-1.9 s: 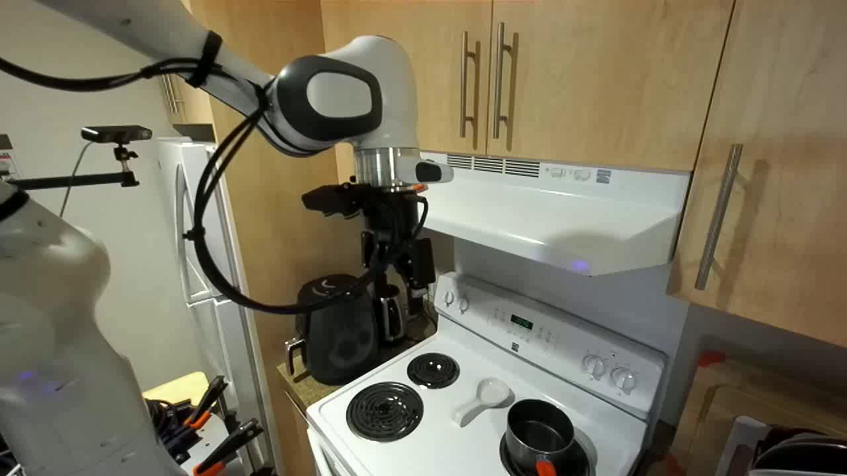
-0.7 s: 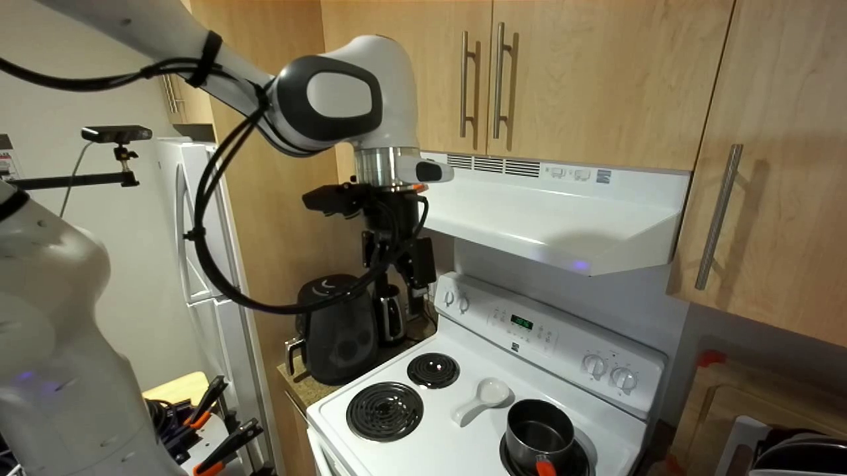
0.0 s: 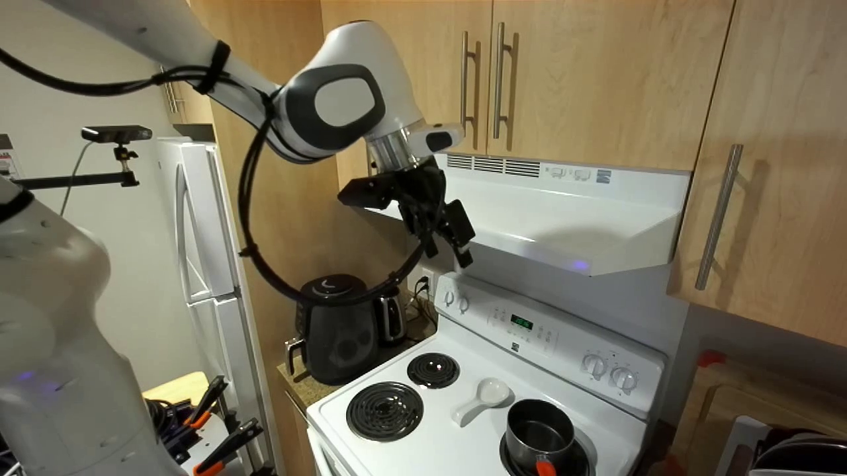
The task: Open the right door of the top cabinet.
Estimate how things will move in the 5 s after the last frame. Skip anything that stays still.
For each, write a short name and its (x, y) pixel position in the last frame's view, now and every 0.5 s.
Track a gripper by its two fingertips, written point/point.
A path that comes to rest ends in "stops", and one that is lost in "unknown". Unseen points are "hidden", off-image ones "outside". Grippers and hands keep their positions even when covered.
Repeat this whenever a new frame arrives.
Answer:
gripper: (466, 266)/(435, 257) (505, 229)/(477, 221) (540, 210)/(510, 204) (525, 175)/(495, 172) (496, 151)/(469, 146) (505, 125)/(476, 121) (524, 114)/(493, 110) (498, 121)/(468, 117) (501, 113)/(469, 111) (524, 102)/(490, 102) (587, 112)/(548, 110)

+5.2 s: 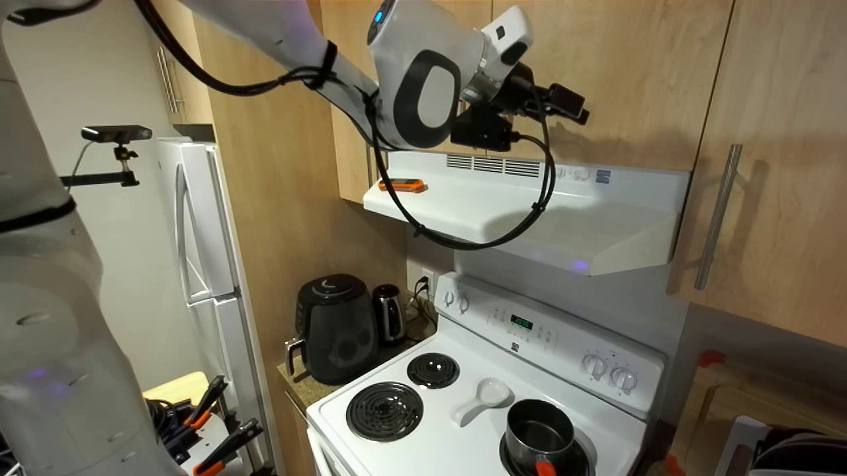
gripper: (582, 120)/(545, 118) (527, 137)/(496, 133) (493, 128)/(463, 125) (489, 118)/(458, 116) (489, 117)/(458, 116) (489, 117)/(458, 116) (489, 117)/(458, 116) (488, 117)/(458, 116) (489, 133)/(460, 130) (510, 107)/(481, 111) (499, 78)/(474, 89)

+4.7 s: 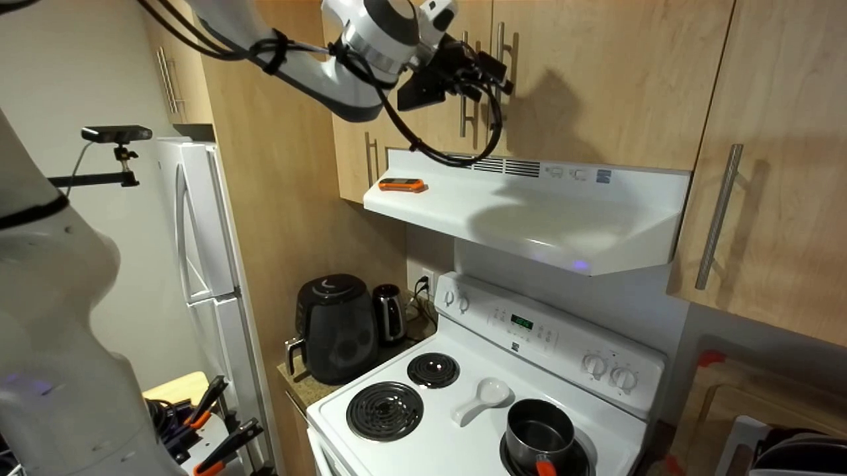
gripper: (510, 92)/(481, 99) (498, 77)/(474, 89) (498, 85)/(480, 97) (499, 91)/(483, 104) (501, 96)/(486, 109) (501, 96)/(487, 109) (500, 95)/(485, 108) (499, 81)/(484, 98) (480, 82)/(468, 99) (493, 76)/(485, 97) (505, 74)/(498, 96)

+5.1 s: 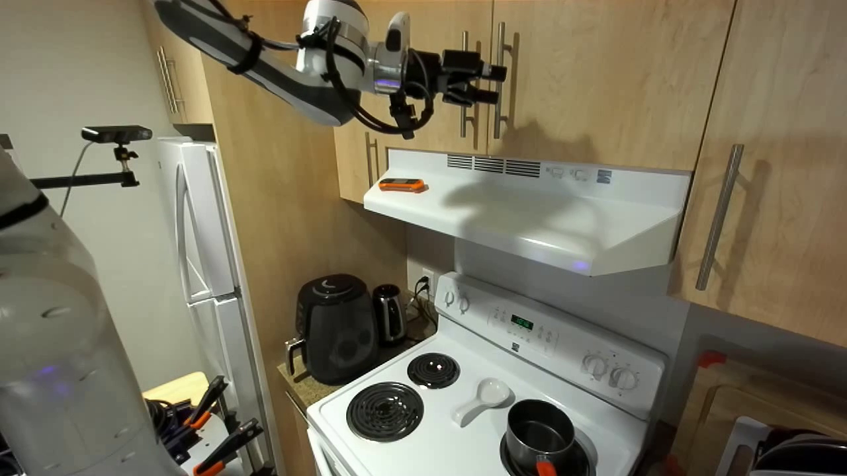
gripper: (506, 74)/(499, 96) (508, 80)/(498, 99) (507, 83)/(494, 101) (506, 78)/(492, 96) (508, 68)/(493, 86) (509, 63)/(493, 82) (513, 60)/(497, 79) (511, 68)/(496, 83) (504, 70)/(488, 83) (515, 76)/(500, 90) (521, 75)/(507, 91)

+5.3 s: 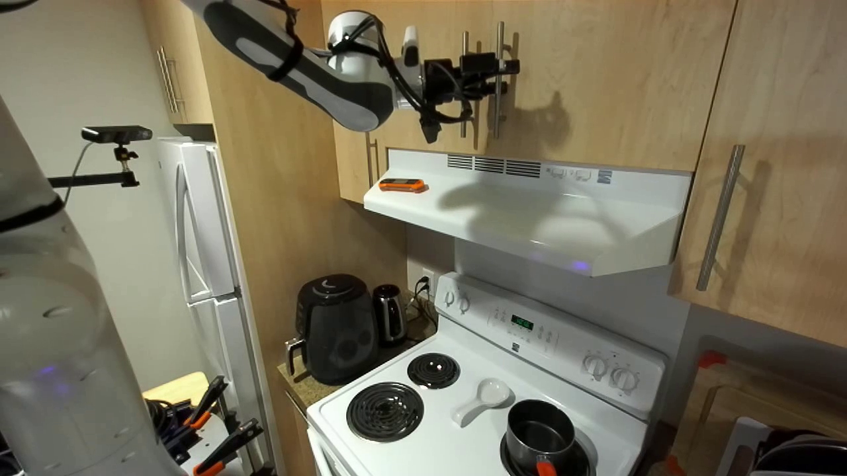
gripper: (519, 66)/(508, 85) (516, 61)/(507, 82) (513, 54)/(505, 77) (504, 38)/(494, 62) (499, 9)/(486, 36) (488, 31)/(476, 56) (481, 78)/(466, 95) (501, 85)/(485, 101) (516, 79)/(502, 96) (519, 70)/(508, 89) (516, 68)/(507, 88)

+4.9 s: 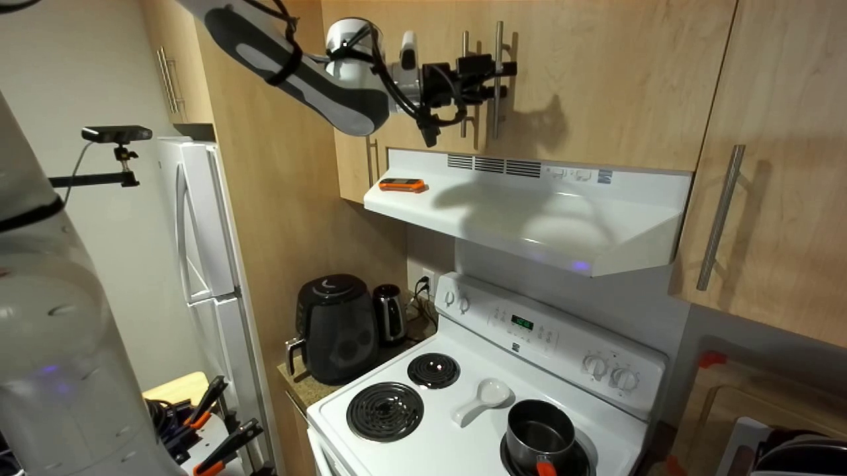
wooden cabinet door with metal handle: (602, 79) (599, 79) (594, 80) (590, 81) (587, 81) (585, 81) (582, 82) stops
gripper: (516, 68)/(507, 89) (510, 67)/(502, 88) (504, 57)/(495, 79) (497, 37)/(485, 61) (492, 24)/(475, 48) (487, 14)/(473, 43) (485, 2)/(473, 37) outside/(473, 34) outside/(473, 32) outside/(474, 28) outside/(475, 23)

